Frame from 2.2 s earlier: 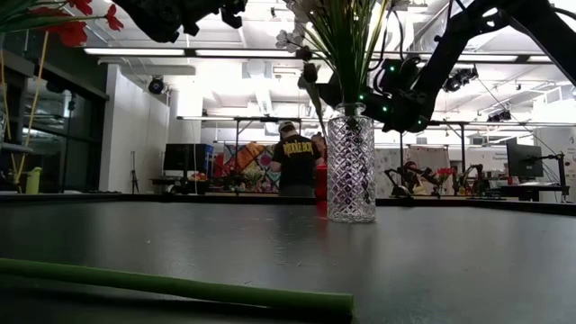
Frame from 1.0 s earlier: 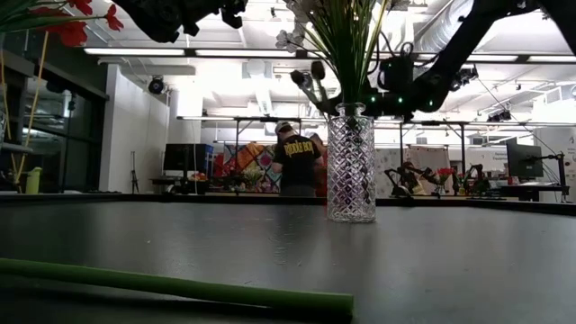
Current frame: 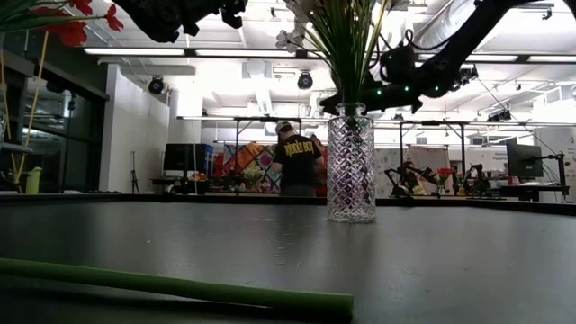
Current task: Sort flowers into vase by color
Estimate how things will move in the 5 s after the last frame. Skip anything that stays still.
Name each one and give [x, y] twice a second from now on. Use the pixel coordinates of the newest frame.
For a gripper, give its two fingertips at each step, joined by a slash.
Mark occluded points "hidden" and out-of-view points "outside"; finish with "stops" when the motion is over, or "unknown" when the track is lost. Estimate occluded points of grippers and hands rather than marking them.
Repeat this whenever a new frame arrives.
right gripper: [320, 103]/[324, 102] [333, 92]/[338, 90] [347, 74]/[352, 72] [359, 32]/[364, 29] outside outside outside outside outside outside outside

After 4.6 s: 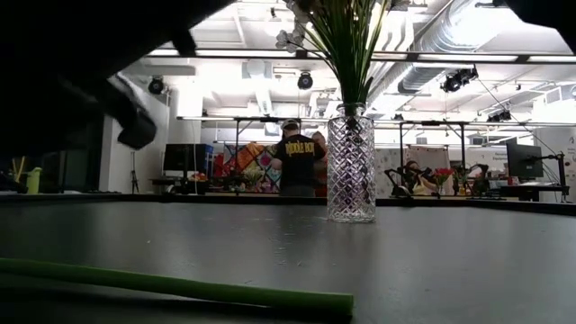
dark purple flower with green stem: [157, 284] [148, 284] [247, 219] [374, 226] [537, 68] [522, 55] [515, 41] hidden [400, 16] [382, 41] [364, 67]
right gripper: outside outside outside outside outside outside [471, 49]/[475, 45] [428, 23]/[431, 20] [397, 26]/[400, 23] [375, 54]/[378, 50] [354, 81]/[356, 78]

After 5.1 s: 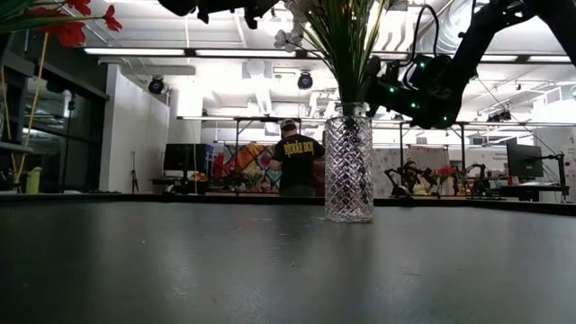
dark purple flower with green stem: [361, 72] [356, 76] [349, 88] [347, 93] [344, 103] [333, 117] stops
left gripper: [281, 0]/[277, 0] [282, 0]/[278, 0] [284, 1]/[280, 0] [284, 2]/[281, 0] [285, 2]/[281, 0] [285, 3]/[282, 1] [283, 9]/[280, 8] [283, 12]/[280, 11] [283, 14]/[280, 13] [283, 15]/[280, 14] [286, 40]/[283, 39]
right gripper: [349, 86]/[352, 84] [345, 87]/[347, 85] [340, 91]/[343, 88] [341, 93]/[344, 90] [342, 97]/[348, 94] [343, 99]/[357, 97] [344, 82]/[360, 81] [344, 81]/[358, 79] [343, 84]/[356, 81] [345, 76]/[357, 74] [350, 59]/[361, 56]

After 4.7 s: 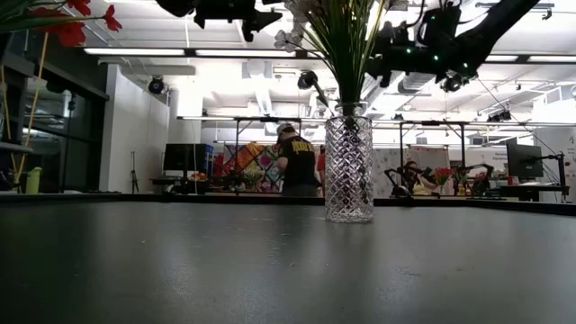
dark purple flower with green stem: [335, 119] [335, 119] [335, 119] [335, 119] [335, 118] [335, 117] [341, 114] [345, 113] stops
left gripper: [283, 15]/[280, 14] [288, 57]/[285, 55] [293, 99]/[290, 97] [305, 100]/[302, 98] [316, 102]/[311, 101] [324, 88]/[317, 87] [334, 75]/[327, 75] [332, 61]/[325, 60] [327, 46]/[321, 45] [317, 28]/[312, 27] [290, 19]/[286, 18]
right gripper: [347, 71]/[358, 68] [353, 51]/[363, 48] [359, 31]/[368, 28] [361, 28]/[370, 26] [359, 27]/[368, 24] [357, 25]/[366, 22] [357, 25]/[366, 22] [360, 28]/[369, 25] [364, 32]/[371, 29] [366, 41]/[373, 38] [367, 48]/[373, 45]

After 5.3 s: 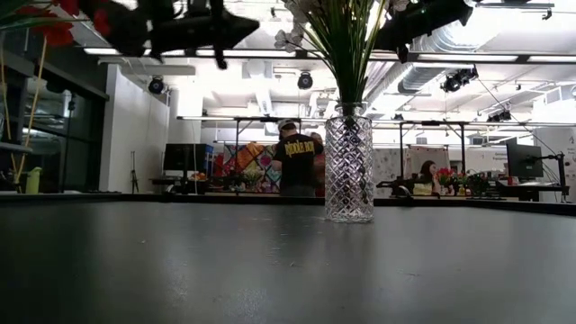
left gripper: [260, 25]/[257, 23] [241, 24]/[239, 22] [194, 43]/[192, 40] [183, 51]/[181, 48] [182, 46]/[180, 43] [183, 55]/[181, 52] [179, 69]/[177, 66] [166, 86]/[164, 81] [155, 70]/[153, 66] [150, 63]/[148, 59] [149, 62]/[148, 59]
right gripper: [367, 47]/[373, 44] [369, 29]/[375, 26] [379, 2]/[385, 0] outside outside outside [447, 25]/[449, 22] [449, 52]/[452, 49] [466, 56]/[469, 53] [470, 56]/[472, 52] [470, 61]/[472, 57]

